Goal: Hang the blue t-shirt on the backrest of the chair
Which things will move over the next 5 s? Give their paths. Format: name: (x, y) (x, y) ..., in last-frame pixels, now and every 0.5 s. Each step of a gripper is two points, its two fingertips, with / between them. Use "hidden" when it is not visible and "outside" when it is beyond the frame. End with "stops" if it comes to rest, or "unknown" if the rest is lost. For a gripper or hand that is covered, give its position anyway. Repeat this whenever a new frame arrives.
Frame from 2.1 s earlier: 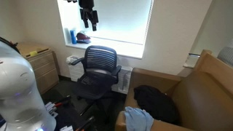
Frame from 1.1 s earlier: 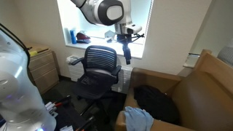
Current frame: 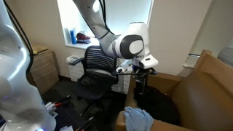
blue t-shirt: (138, 120) (138, 120) (138, 120) (138, 120) (138, 120) (138, 120) (140, 120) (143, 120) (147, 116) (156, 99) (154, 80)
gripper: (143, 96)/(146, 86) (141, 124)/(149, 114) (138, 126)/(147, 116) (126, 123)/(133, 114) (132, 121)/(140, 112) (133, 123)/(141, 114) (134, 125)/(141, 117) (141, 122)/(143, 120) (147, 113)/(148, 111) (159, 84)/(160, 81) (158, 68)/(158, 66)

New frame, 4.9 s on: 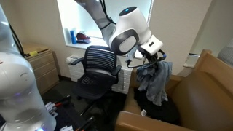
blue t-shirt: (155, 80) (144, 76) (132, 72) (117, 68) (108, 65) (88, 55) (91, 47) (88, 44) (83, 36) (87, 38) (93, 40)
gripper: (158, 68)/(158, 65) (158, 68)/(158, 66) (140, 61)/(139, 59) (116, 56)/(115, 55) (112, 56)/(110, 54) (86, 45)/(84, 44) (90, 36)/(89, 36) (89, 32)/(87, 32) (81, 20)/(79, 20) (82, 21)/(81, 21) (88, 25)/(86, 25)

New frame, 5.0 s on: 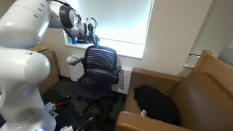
blue t-shirt: (93, 40) (93, 42) (95, 42) (100, 42) (100, 42) (100, 42) (99, 42) (99, 43) (98, 44) (96, 70) (95, 82)
gripper: (88, 25)/(86, 25) (88, 29)/(87, 28) (92, 28)/(91, 28) (99, 31)/(98, 31) (99, 37)/(97, 37) (98, 39)/(97, 39) (99, 40)/(97, 39) (98, 42)/(95, 40) (95, 34)/(90, 30) (95, 24)/(89, 20) (95, 26)/(89, 22)

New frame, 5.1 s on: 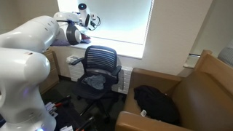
gripper: (95, 28)/(89, 23) (94, 43)/(90, 39) (94, 46)/(90, 43) (96, 58)/(93, 55) (99, 67)/(97, 64) (99, 70)/(96, 68) (99, 79)/(96, 77) (103, 78)/(99, 77) (103, 77)/(99, 75) (99, 81)/(95, 79) (98, 80)/(94, 78)

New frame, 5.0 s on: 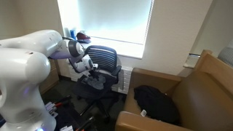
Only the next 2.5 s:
gripper: (98, 80)/(94, 78) (97, 84)/(93, 81) (100, 83)/(95, 81) (99, 82)/(95, 80) (94, 83)/(89, 81) (93, 82)/(88, 80)

